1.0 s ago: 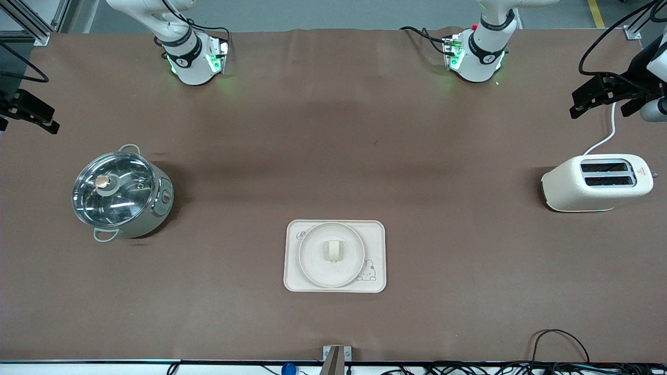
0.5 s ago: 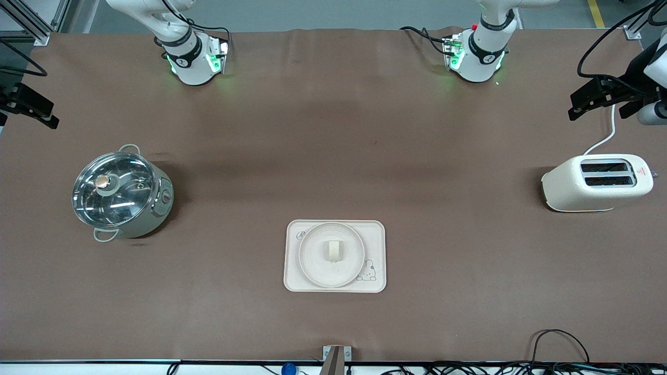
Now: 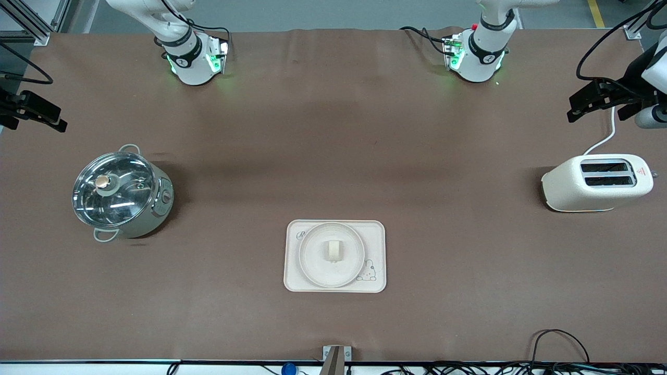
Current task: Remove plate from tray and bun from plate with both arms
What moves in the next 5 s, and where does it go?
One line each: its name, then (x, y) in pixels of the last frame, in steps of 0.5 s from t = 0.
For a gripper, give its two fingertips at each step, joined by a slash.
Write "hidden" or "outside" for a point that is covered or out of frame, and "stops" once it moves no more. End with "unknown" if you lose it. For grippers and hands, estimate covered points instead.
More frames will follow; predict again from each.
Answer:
round cream plate: (331, 254) (331, 254) (331, 254) (331, 254) (331, 255) (331, 256) (332, 243) (332, 215) (333, 196) (333, 183) (333, 183)
small pale bun: (333, 250) (333, 250) (333, 250) (333, 250) (334, 252) (334, 255) (336, 246) (340, 226) (341, 208) (342, 195) (342, 195)
robot's left gripper: (571, 119)/(617, 117) (572, 118)/(618, 116) (573, 120)/(620, 118) (574, 123)/(620, 121) (588, 122)/(636, 122) (583, 122)/(630, 123) (577, 125)/(623, 127) (577, 130)/(623, 132) (555, 149)/(599, 152) (490, 174)/(530, 177) (438, 192)/(475, 189)
robot's right gripper: (19, 126)/(64, 128) (82, 173)/(115, 174) (187, 222)/(210, 224) (255, 235)/(274, 240) (289, 243)/(304, 247) (299, 249)/(307, 251) (303, 251)/(304, 251) (307, 226)/(308, 226) (298, 192)/(299, 192) (304, 185)/(305, 185) (288, 186)/(306, 185)

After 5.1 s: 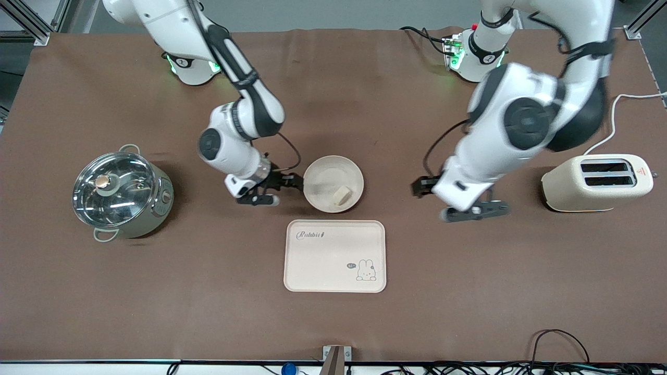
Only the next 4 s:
small pale bun: (342, 195) (342, 195) hidden hidden hidden hidden (486, 248) stops
robot's left gripper: (418, 195)/(453, 190) (349, 202)/(375, 189) (330, 203)/(351, 190) (334, 201)/(346, 194) (348, 198)/(354, 195) (448, 242)/(454, 237) (479, 256)/(490, 248) (480, 268)/(504, 252) (540, 228)/(577, 216)
robot's right gripper: (279, 188)/(300, 188) (175, 212)/(203, 210) (78, 207)/(110, 204) (26, 185)/(65, 181) outside/(42, 146) outside/(38, 119) (5, 117)/(52, 118) stops

